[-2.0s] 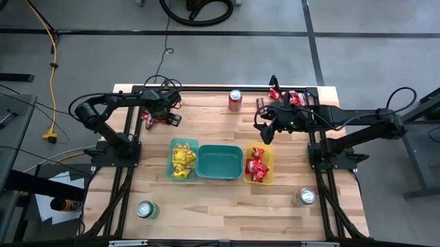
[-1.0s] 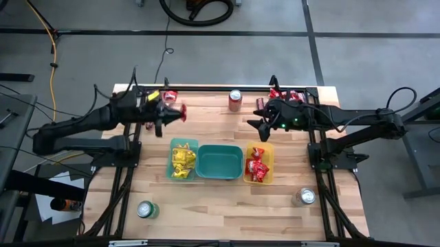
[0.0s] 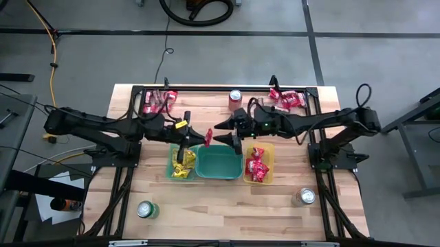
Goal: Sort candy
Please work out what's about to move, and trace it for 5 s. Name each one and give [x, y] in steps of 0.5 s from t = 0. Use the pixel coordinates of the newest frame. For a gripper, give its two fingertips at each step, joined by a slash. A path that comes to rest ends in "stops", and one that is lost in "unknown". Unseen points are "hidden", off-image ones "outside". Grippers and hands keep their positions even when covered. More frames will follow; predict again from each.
red wrapped candy: [208, 137] [211, 140] [219, 132] [234, 130] [252, 142] [259, 155] [263, 158] stops
red wrapped candy: [275, 94] [275, 94] [275, 94] [275, 94] [275, 94] [275, 94] [275, 94] [275, 94] [275, 94] [274, 96] [260, 101]
robot's left gripper: [209, 141]/[209, 141] [212, 142]/[212, 142] [211, 136]/[211, 141] [193, 124]/[194, 133] [189, 125]/[191, 134] [189, 123]/[191, 132] [189, 122]/[191, 131] [188, 118]/[191, 127] [188, 118]/[191, 127] [187, 115]/[190, 124] [185, 108]/[189, 117]
robot's right gripper: [213, 137]/[214, 128] [213, 141]/[213, 133] [214, 135]/[214, 135] [236, 123]/[236, 123] [257, 142]/[257, 142] [263, 157]/[265, 155] [255, 161]/[259, 156] [260, 91]/[271, 90] [268, 91]/[277, 94] [272, 95]/[275, 96] [263, 90]/[263, 90]

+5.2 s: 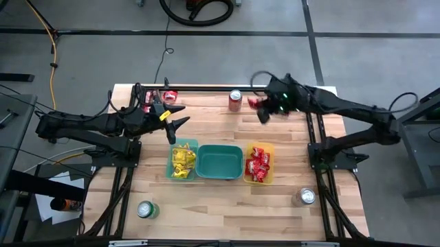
red wrapped candy: [254, 104] [256, 132] [258, 156] stops
red wrapped candy: hidden hidden hidden hidden hidden [165, 108] [165, 108] hidden hidden [190, 116] [202, 131]
robot's left gripper: [185, 108]/[189, 117] [185, 107]/[189, 116] [185, 108]/[189, 117] [185, 108]/[189, 117] [183, 105]/[188, 113] [159, 98]/[167, 102] [163, 103]/[170, 107] [161, 111]/[168, 115] [167, 107]/[168, 108] [190, 119]/[190, 119] [203, 138]/[203, 138]
robot's right gripper: [256, 104]/[256, 104] [258, 125]/[258, 125] [267, 154]/[267, 154] [262, 158]/[265, 154] [246, 147]/[249, 140] [241, 129]/[245, 124] [238, 124]/[243, 119] [236, 126]/[241, 121] [233, 127]/[236, 122] [226, 127]/[226, 117] [210, 141]/[209, 129]

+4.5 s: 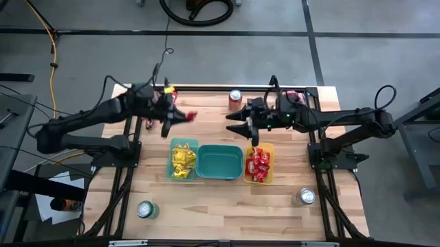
red wrapped candy: [190, 116] [202, 131] [212, 135] [222, 132] [238, 139] [256, 148] [263, 150] [265, 150] stops
robot's left gripper: [190, 119]/[190, 119] [203, 138]/[203, 138] [207, 138]/[207, 139] [201, 131]/[201, 138] [183, 118]/[184, 125] [184, 120]/[185, 127] [184, 120]/[185, 127] [184, 112]/[185, 119] [185, 115]/[185, 122] [185, 113]/[185, 119] [184, 110]/[185, 116]
robot's right gripper: [226, 127]/[226, 117] [210, 141]/[209, 129] [209, 142]/[208, 134] [217, 136]/[216, 135] [257, 145]/[257, 145] [261, 150]/[261, 150] [260, 151]/[263, 145] [255, 110]/[263, 106] [281, 96]/[290, 99] [286, 95]/[293, 101] [288, 101]/[292, 103]

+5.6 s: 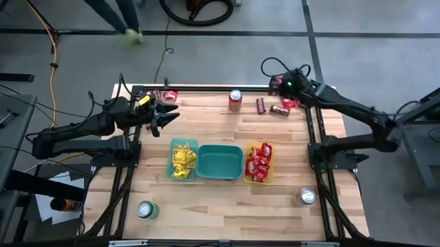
red wrapped candy: [277, 81] [247, 106] [238, 126] [253, 150] [252, 153] stops
robot's left gripper: [178, 107]/[179, 114] [179, 108]/[179, 115] [180, 112]/[180, 119] [184, 113]/[184, 120] stops
robot's right gripper: [279, 86]/[279, 86] [247, 107]/[247, 107] [241, 127]/[241, 127] [257, 150]/[257, 150] [257, 152]/[258, 148] [266, 148]/[270, 142] [267, 149]/[267, 148] [261, 155]/[261, 155] [252, 161]/[252, 161] [257, 160]/[257, 160] [252, 157]/[252, 157]

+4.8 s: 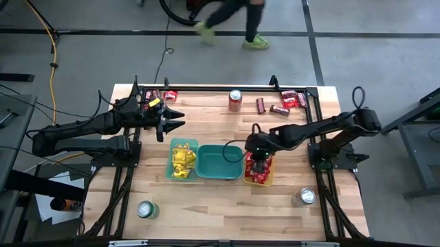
red wrapped candy: hidden hidden hidden [148, 111] hidden hidden hidden [157, 113] [172, 112] [189, 112] [207, 111]
brown wrapped candy bar: [150, 121] [150, 121] [150, 121] [150, 121] [150, 121] [153, 119] [158, 120] [162, 123] stops
robot's left gripper: [184, 116]/[185, 122] [184, 115]/[185, 122] [184, 112]/[186, 116] [157, 102]/[164, 105] [146, 108]/[154, 107] [148, 114]/[154, 111] [155, 113]/[155, 113] [155, 114]/[155, 114] [176, 106]/[176, 106] [190, 110]/[190, 110] [207, 109]/[207, 109]
robot's right gripper: [251, 158]/[251, 158] [252, 153]/[252, 153] [251, 134]/[251, 134] [251, 130]/[251, 130] [251, 131]/[251, 131] [251, 131]/[251, 131] [252, 133]/[252, 133] [252, 133]/[252, 133] [241, 127]/[241, 127] [228, 116]/[228, 116] [220, 119]/[222, 113]

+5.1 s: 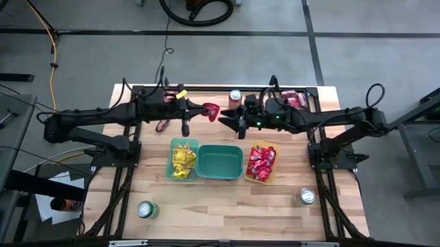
red wrapped candy: [210, 111] [214, 116] [220, 114] [228, 110] [238, 126] [249, 142] [257, 155] stops
robot's left gripper: [207, 109]/[207, 109] [210, 114]/[210, 114] [211, 116]/[211, 116] [195, 103]/[197, 111] [187, 111]/[191, 119] [190, 108]/[193, 117] [190, 108]/[193, 117] [187, 106]/[190, 114] [180, 105]/[181, 114] [181, 109]/[182, 117] [181, 109]/[182, 116]
robot's right gripper: [219, 119]/[221, 113] [215, 117]/[218, 111] [217, 115]/[217, 115] [230, 108]/[230, 108] [264, 142]/[264, 142] [265, 148]/[265, 148] [261, 154]/[265, 148] [255, 152]/[259, 143] [243, 139]/[246, 131] [265, 118]/[273, 114] [287, 107]/[295, 112]

